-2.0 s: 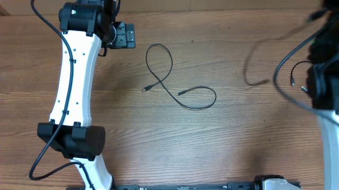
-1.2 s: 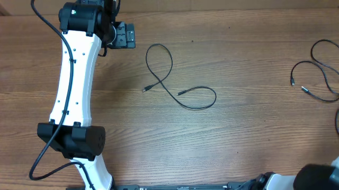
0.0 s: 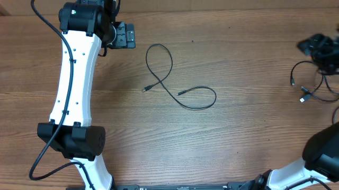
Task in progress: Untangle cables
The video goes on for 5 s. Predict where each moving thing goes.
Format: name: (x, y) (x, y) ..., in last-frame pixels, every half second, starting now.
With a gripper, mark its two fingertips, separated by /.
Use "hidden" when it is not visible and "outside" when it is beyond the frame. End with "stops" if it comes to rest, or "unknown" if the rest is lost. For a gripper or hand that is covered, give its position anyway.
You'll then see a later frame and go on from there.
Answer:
thin black USB cable: (176, 81) (176, 81) (176, 81) (176, 81) (176, 81) (176, 81) (176, 81) (176, 82) (175, 82) (202, 70) (229, 57)
robot's right gripper: (297, 46)/(312, 57) (224, 54)/(244, 58) (177, 84)/(195, 77) (156, 90)/(171, 78) (155, 91)/(169, 79) (158, 86)/(164, 80) (161, 86)/(166, 80) (157, 89)/(159, 86) (158, 87)/(158, 87) (191, 68)/(191, 68) (275, 10)/(275, 10)

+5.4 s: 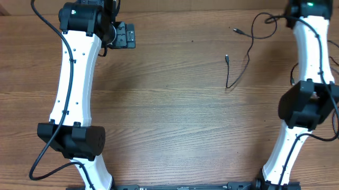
robot's right gripper: (325, 17)/(325, 17) (269, 42)/(295, 44) (248, 72)/(270, 79) (242, 70)/(263, 75) (247, 67)/(262, 68) (254, 68)/(263, 68) (262, 67)/(262, 67) (272, 37)/(272, 37) (253, 35)/(277, 33) (248, 46)/(271, 44) (250, 61)/(272, 58)

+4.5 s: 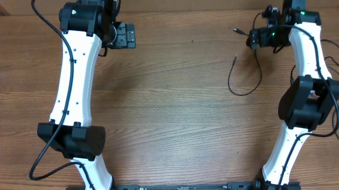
thin black USB cable: (252, 52) (252, 52) (252, 52) (252, 52) (252, 51) (261, 48) (306, 40) (317, 38) (311, 40) (306, 41) (306, 41)
robot's right gripper: (248, 46)/(271, 44) (250, 61)/(272, 58) (248, 65)/(265, 62) (247, 65)/(262, 62) (253, 63)/(253, 63) (275, 46)/(275, 46) outside outside (301, 24)/(319, 42) (242, 29)/(263, 41) (229, 30)/(250, 41)

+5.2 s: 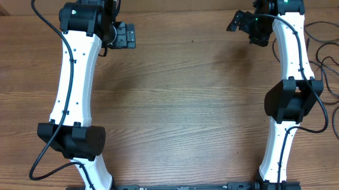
robot's left gripper: (102, 44)/(131, 41) (102, 44)/(131, 41) (102, 45)/(132, 42) (110, 20)/(139, 18) (101, 30)/(133, 30) (87, 78)/(117, 78) (85, 102)/(112, 100) (88, 114)/(112, 108) (91, 113)/(117, 109) stops

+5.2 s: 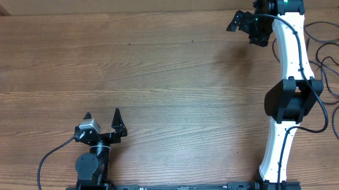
robot's right gripper: (229, 31)/(250, 41) (229, 30)/(250, 41) (229, 30)/(250, 41) (229, 31)/(250, 41) (228, 31)/(249, 41) (213, 27)/(236, 34) outside/(256, 0) (231, 31)/(256, 36) (241, 62)/(265, 64) (244, 93)/(268, 96) (246, 105)/(271, 109)

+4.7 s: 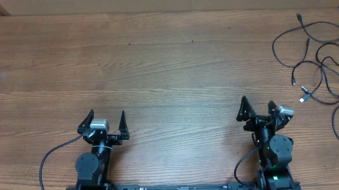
robot's right gripper: (245, 99)/(269, 103) (248, 104)/(275, 106) (242, 107)/(271, 104) stops

